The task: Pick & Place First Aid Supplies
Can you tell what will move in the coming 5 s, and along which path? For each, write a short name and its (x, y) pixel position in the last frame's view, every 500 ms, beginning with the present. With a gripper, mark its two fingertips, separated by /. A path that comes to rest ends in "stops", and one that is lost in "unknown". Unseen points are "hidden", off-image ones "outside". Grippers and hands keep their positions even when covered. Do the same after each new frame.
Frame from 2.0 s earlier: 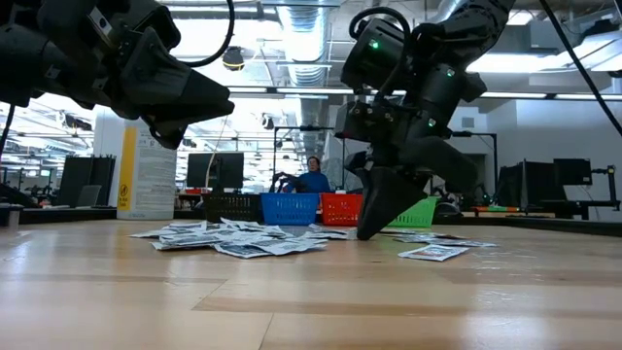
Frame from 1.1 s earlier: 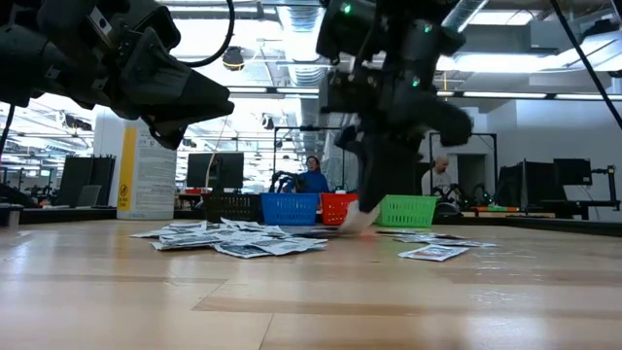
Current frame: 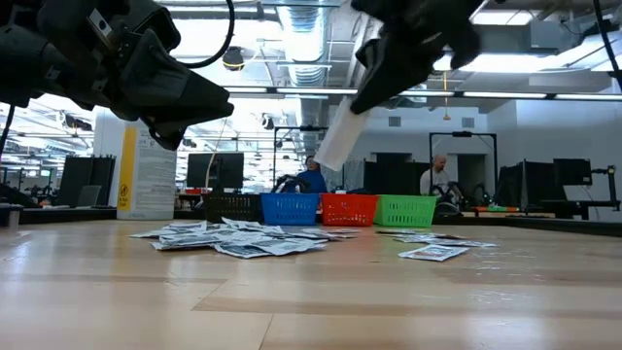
long white bandage packet: (342, 134) (334, 135) (337, 167) (337, 190) (338, 195) (341, 203) stops
robot's left gripper: (232, 108)/(227, 98) (232, 108)/(227, 98) (231, 110)/(226, 100) (230, 112)/(225, 102) (230, 112)/(225, 102) (230, 113)/(225, 102) (231, 114)/(227, 105) (235, 117)/(232, 109) (258, 133)/(257, 131) (261, 148)/(260, 145) (261, 147)/(260, 143)
robot's right gripper: (354, 112)/(354, 112) (340, 122)/(340, 122) (333, 152)/(333, 152) (341, 184)/(342, 184) (335, 186)/(338, 182) (348, 180)/(351, 176) (414, 158)/(413, 158) (422, 176)/(421, 172) (402, 205)/(403, 203) (398, 232)/(399, 228) (405, 244)/(405, 239)

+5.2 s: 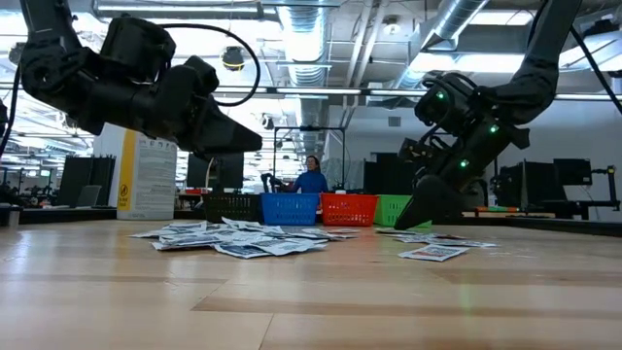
small white sachet: (398, 231) (398, 231) (398, 231) (398, 231) (398, 231) (398, 231) (396, 231) (394, 225) (389, 200) (374, 169) (346, 129)
robot's left gripper: (261, 146)/(260, 142) (261, 145)/(260, 141) (261, 145)/(260, 141) (261, 145)/(260, 141) (261, 145)/(260, 141) (261, 145)/(260, 141) (261, 145)/(260, 141) (261, 145)/(260, 141) (261, 145)/(260, 141) (269, 133)/(269, 130) (285, 109)/(285, 108)
robot's right gripper: (405, 244)/(405, 240) (405, 244)/(405, 241) (402, 240)/(402, 240) (394, 192)/(394, 192) (395, 180)/(394, 179) (392, 229)/(391, 224) (395, 240)/(394, 239) (393, 229)/(393, 229) (387, 192)/(387, 192) (360, 157)/(360, 157) (336, 114)/(336, 114)

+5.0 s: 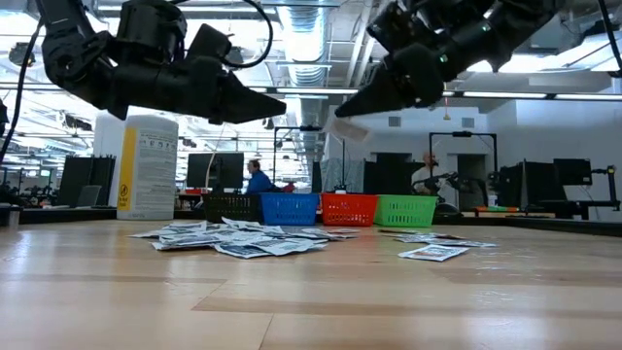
small white sachet: (346, 129) (328, 86) (316, 65) (314, 61) (313, 59) (314, 60) (315, 61) (313, 74) hidden hidden hidden
robot's left gripper: (285, 109)/(285, 108) (285, 111)/(286, 110) (303, 79)/(303, 76) (308, 65)/(307, 60) (331, 74)/(329, 70) (337, 60)/(337, 56) (337, 65)/(337, 63) (337, 71)/(337, 71) (271, 114)/(271, 114) (246, 159)/(246, 159) (249, 172)/(250, 172)
robot's right gripper: (336, 114)/(336, 114) (317, 69)/(317, 69) (309, 48)/(309, 48) (308, 43)/(308, 43) (307, 41)/(307, 41) (308, 43)/(308, 43) (308, 43)/(308, 43) (310, 51)/(310, 51) (318, 74)/(320, 73) (327, 93)/(328, 92) (335, 106)/(335, 104)

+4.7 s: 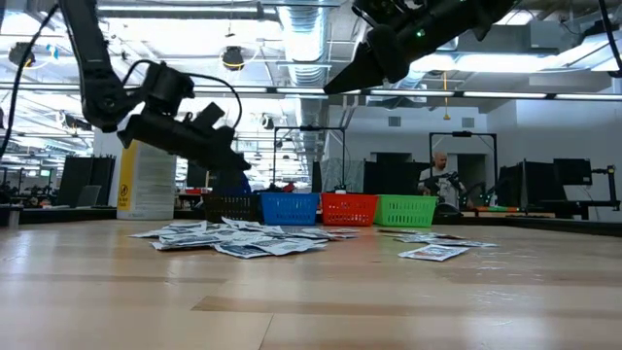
white printed wipe packet: (406, 234) (406, 234) (406, 234) (406, 234) (406, 234) (406, 234) (404, 230) (405, 233) (404, 233) (397, 224) (375, 191)
robot's left gripper: (249, 168)/(250, 168) (252, 171)/(253, 171) (273, 166)/(274, 165) (280, 161)/(281, 160) (284, 157)/(284, 157) stops
robot's right gripper: (327, 93)/(328, 92) (357, 132)/(356, 130) (391, 192)/(388, 188) (390, 196)/(388, 192) (384, 232)/(383, 227) (387, 236)/(387, 233) (387, 230)/(387, 230) (387, 231)/(385, 225) (389, 253)/(388, 249) (384, 232)/(384, 232) (371, 163)/(371, 163)

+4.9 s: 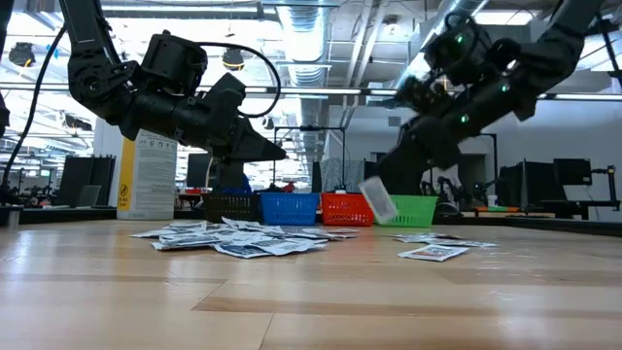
white printed wipe packet: (378, 199) (362, 159) (348, 130) (341, 116) (339, 112) (339, 112) (337, 117) (336, 122) hidden hidden (235, 201)
robot's left gripper: (284, 156)/(284, 155) (288, 150)/(289, 149) (301, 135)/(302, 129) (318, 135)/(319, 128) (344, 125)/(345, 119) (346, 121)/(347, 118) (346, 123)/(346, 122) (330, 155)/(330, 155) (292, 157)/(293, 157) (238, 161)/(239, 161) (238, 169)/(241, 168)
robot's right gripper: (372, 173)/(372, 173) (357, 125)/(357, 125) (343, 101)/(343, 101) (336, 83)/(336, 83) (336, 84)/(336, 84) (336, 83)/(336, 83) (336, 83)/(336, 83) (339, 91)/(339, 90) (348, 103)/(346, 102) (349, 109)/(348, 108) (355, 122)/(355, 122)

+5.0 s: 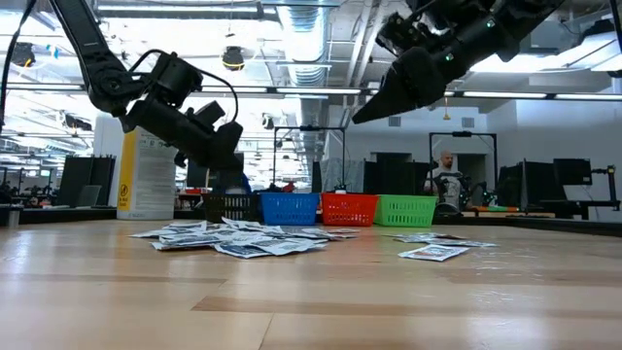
flat white printed sachet: (431, 236) (431, 236) (431, 236) (431, 236) (431, 236) (431, 236) (431, 235) (430, 233) (430, 232) (409, 191) (384, 145)
robot's left gripper: (238, 169)/(241, 168) (244, 168)/(249, 167) (266, 161)/(269, 159) (272, 155)/(275, 153) (272, 154)/(275, 152) (273, 153)/(276, 151) (273, 152)/(276, 150) (273, 152)/(276, 150) (273, 152)/(276, 150) (276, 147)/(279, 144) (289, 121)/(290, 117)
robot's right gripper: (355, 122)/(355, 122) (381, 156)/(381, 156) (408, 192)/(406, 191) (433, 214)/(427, 213) (446, 217)/(437, 215) (452, 224)/(443, 221) (453, 222)/(443, 221) (452, 261)/(443, 258) (447, 259)/(447, 259) (419, 193)/(419, 193) (380, 137)/(380, 137)

